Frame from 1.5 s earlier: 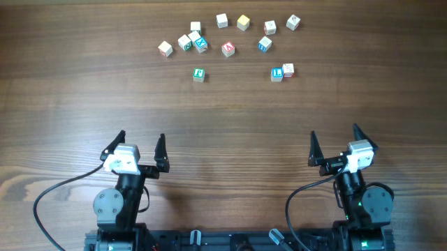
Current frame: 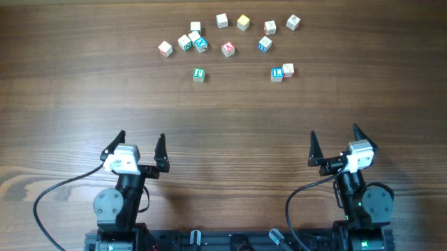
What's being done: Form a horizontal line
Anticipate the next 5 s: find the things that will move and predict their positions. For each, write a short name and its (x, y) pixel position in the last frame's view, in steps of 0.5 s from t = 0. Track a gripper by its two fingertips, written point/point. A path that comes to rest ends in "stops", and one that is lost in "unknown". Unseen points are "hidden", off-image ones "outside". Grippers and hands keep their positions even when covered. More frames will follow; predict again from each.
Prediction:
robot's left gripper: (125, 131)/(162, 135) (124, 132)/(161, 135) (122, 134)/(156, 132) (133, 131)/(166, 135) (115, 102)/(154, 105) (109, 29)/(150, 24) (167, 22)/(199, 18) (177, 46)/(200, 29) (193, 47)/(217, 33) (192, 49)/(213, 36) (197, 46)/(205, 41)

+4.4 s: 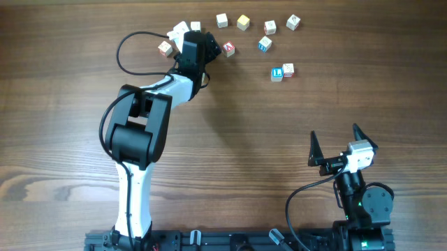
robot's left gripper: (192, 49)/(213, 36) (196, 47)/(206, 41) (195, 42)/(203, 38) (178, 18)/(189, 15) (151, 83)/(160, 82) (135, 113)/(143, 112) (117, 112)/(125, 110) (121, 120)/(128, 117) (130, 117)/(139, 114) (129, 116)/(143, 115) (123, 115)/(149, 114)

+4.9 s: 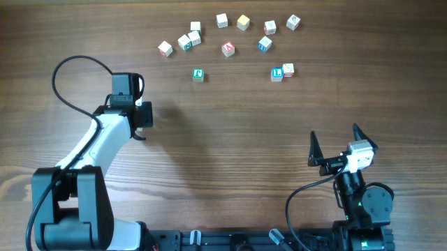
robot's left gripper: (127, 115)/(146, 114) (114, 122)/(146, 120) (112, 123)/(145, 121) (109, 123)/(142, 123) (107, 123)/(140, 123) (101, 124)/(134, 125) (102, 100)/(136, 101) (154, 41)/(187, 42) (188, 67)/(213, 69) (196, 73)/(204, 74) (176, 72)/(182, 72)

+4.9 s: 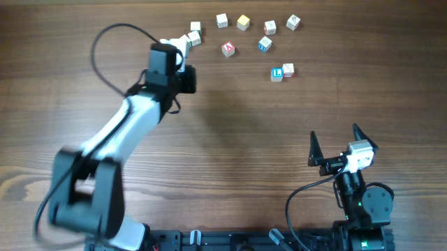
robot's left gripper: (185, 71)/(191, 71) (123, 90)/(132, 88) (69, 113)/(77, 110) (88, 129)/(95, 126) (102, 127)/(111, 125) (105, 126)/(117, 124) (105, 124)/(118, 122) (107, 123)/(119, 121) (106, 119)/(118, 116) (104, 116)/(115, 111) (94, 128)/(94, 128)

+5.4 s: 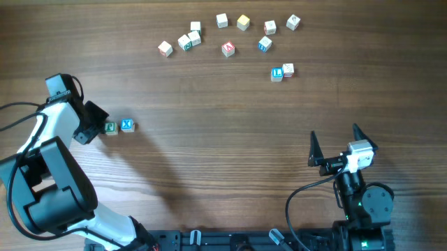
robot's left gripper: (100, 128)/(100, 128) (105, 130)/(105, 130) (105, 122)/(105, 122) (107, 60)/(111, 55) (197, 48)/(226, 44) (204, 43)/(234, 43) (209, 39)/(237, 41) (218, 44)/(234, 45) (216, 46)/(228, 47) (183, 35)/(216, 36) (212, 52)/(241, 55)

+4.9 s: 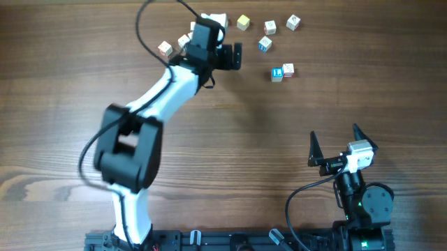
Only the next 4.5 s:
robot's left gripper: (210, 47)/(240, 50) (215, 56)/(239, 59) (213, 49)/(216, 49) (202, 44)/(230, 46) (205, 37)/(233, 38) (216, 38)/(223, 38) (211, 33)/(217, 32) (181, 60)/(189, 60) (163, 109)/(171, 109) (138, 114)/(146, 113)

